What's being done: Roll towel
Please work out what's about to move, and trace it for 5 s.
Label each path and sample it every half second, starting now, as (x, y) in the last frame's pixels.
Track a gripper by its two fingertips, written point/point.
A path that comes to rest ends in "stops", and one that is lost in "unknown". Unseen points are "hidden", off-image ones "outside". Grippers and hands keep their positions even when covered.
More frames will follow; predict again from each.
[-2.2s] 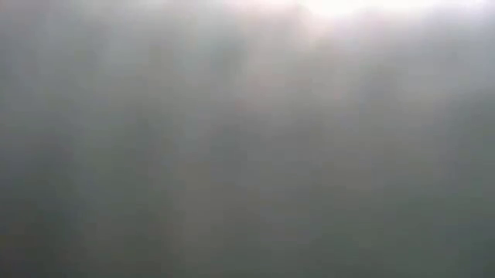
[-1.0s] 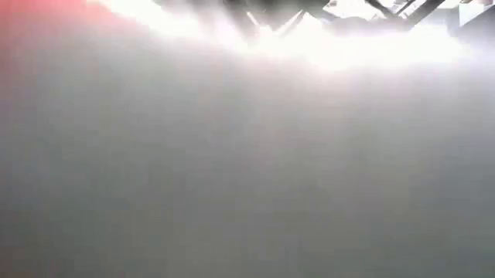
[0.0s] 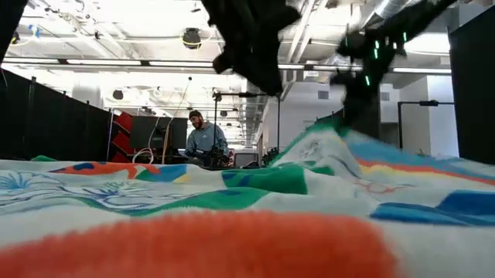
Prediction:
left gripper: (273, 96)/(282, 93) (259, 106)/(268, 104) (238, 124)/(246, 123) (243, 136)/(250, 136) (270, 135)/(277, 135) (296, 135)/(303, 133) (290, 142)/(296, 140) (262, 154)/(267, 153) (226, 168)/(232, 168) stops
right gripper: (339, 129)/(345, 130) (366, 159)/(376, 160) (368, 163)/(377, 163) (379, 160)/(386, 160) (396, 145)/(402, 145) (413, 130)/(419, 130) (437, 140)/(444, 139) (466, 165)/(475, 165) (473, 172)/(483, 172) (467, 175)/(477, 175) (459, 177)/(469, 177)

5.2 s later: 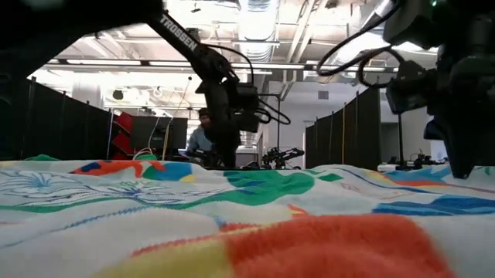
left gripper: (227, 171)/(234, 170) (189, 168)/(196, 168) (232, 157)/(237, 156) (218, 166)/(224, 165) (195, 165)/(202, 164) (207, 164)/(214, 163) (200, 170)/(210, 169) (201, 169)/(216, 169) (203, 169)/(222, 169) (203, 170)/(225, 170) (207, 170)/(222, 170)
right gripper: (456, 178)/(466, 178) (461, 184)/(477, 184) (415, 165)/(424, 164) (378, 150)/(385, 148) (383, 147)/(390, 146) (389, 151)/(397, 151) (381, 151)/(388, 150) (378, 151)/(385, 150) (375, 150)/(381, 149) stops

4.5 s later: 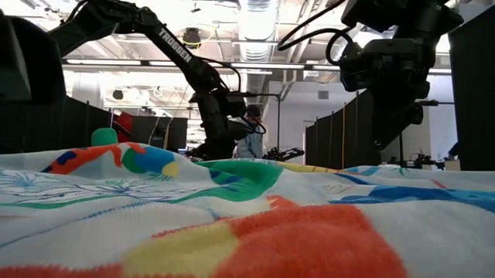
left gripper: (203, 170)/(225, 170) (207, 170)/(222, 170) (207, 170)/(224, 170) (206, 170)/(226, 170) (210, 170)/(229, 170) (216, 169)/(234, 169) (223, 169)/(238, 168) (224, 169)/(239, 168) (221, 170)/(235, 170) (226, 167)/(234, 167) (236, 148)/(241, 148)

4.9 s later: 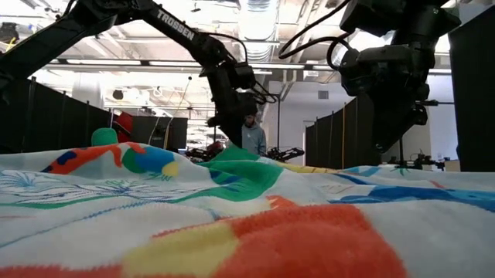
left gripper: (237, 148)/(242, 148) (233, 148)/(238, 148) (215, 164)/(224, 164) (211, 163)/(218, 163) (207, 162)/(213, 161) (202, 163)/(209, 163) (197, 166)/(205, 165) (193, 168)/(202, 168) (203, 164)/(211, 163) (217, 158)/(223, 157) (209, 168)/(217, 168)
right gripper: (376, 153)/(383, 152) (374, 154)/(381, 153) (363, 152)/(370, 151) (368, 163)/(375, 162) (373, 173)/(380, 172) (384, 166)/(392, 165) (398, 154)/(404, 154) (411, 143)/(417, 142) outside outside (402, 157)/(408, 155)

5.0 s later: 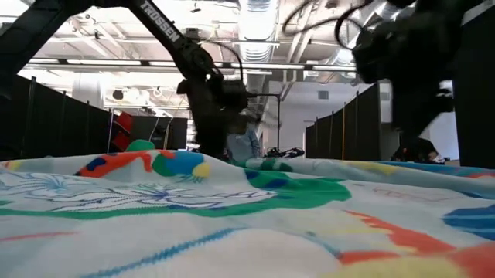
colorful patterned towel: (245, 217) (241, 217) (244, 217) (247, 217) (247, 217) (247, 217) (254, 212) (253, 214) (256, 208) stops
left gripper: (209, 168)/(217, 168) (188, 164)/(194, 163) (186, 148)/(192, 147) (184, 131)/(190, 131) (184, 111)/(190, 110) (188, 98)/(194, 97) (191, 93)/(198, 92) (192, 93)/(198, 93) (192, 93)/(197, 93) (195, 93)/(200, 92) (191, 97)/(197, 96)
right gripper: (402, 157)/(408, 155) (367, 175)/(379, 175) (358, 159)/(368, 158) (350, 143)/(358, 141) (352, 155)/(360, 154) (355, 166)/(365, 165) (332, 128)/(340, 128) (322, 141)/(329, 141) (315, 116)/(321, 117) (310, 127)/(316, 128) (302, 111)/(308, 113)

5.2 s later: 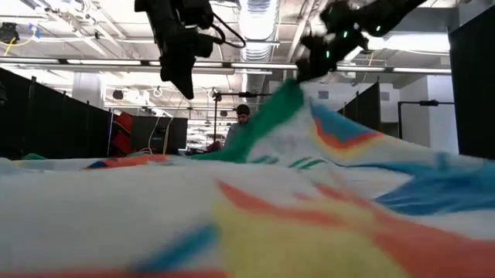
colorful patterned towel: (259, 206) (251, 213) (250, 215) (250, 216) (249, 217) (246, 216) (229, 212) (230, 208) (237, 212) (241, 216) (237, 217)
left gripper: (188, 100)/(193, 98) (182, 112)/(188, 110) (149, 147)/(156, 146) (110, 166)/(119, 166) (134, 158)/(143, 157) (148, 172)/(158, 171) (94, 167)/(105, 167) (183, 166)/(192, 165) (223, 171)/(233, 170) (228, 154)/(237, 153) (231, 129)/(239, 128)
right gripper: (295, 80)/(301, 82) (311, 164)/(321, 164) (315, 146)/(325, 147) (355, 110)/(363, 112) (464, 156)/(474, 156) (477, 181)/(488, 181) (481, 188)/(492, 188) (473, 185)/(485, 185) (475, 182)/(487, 182) (441, 170)/(450, 169) (381, 157)/(388, 154)

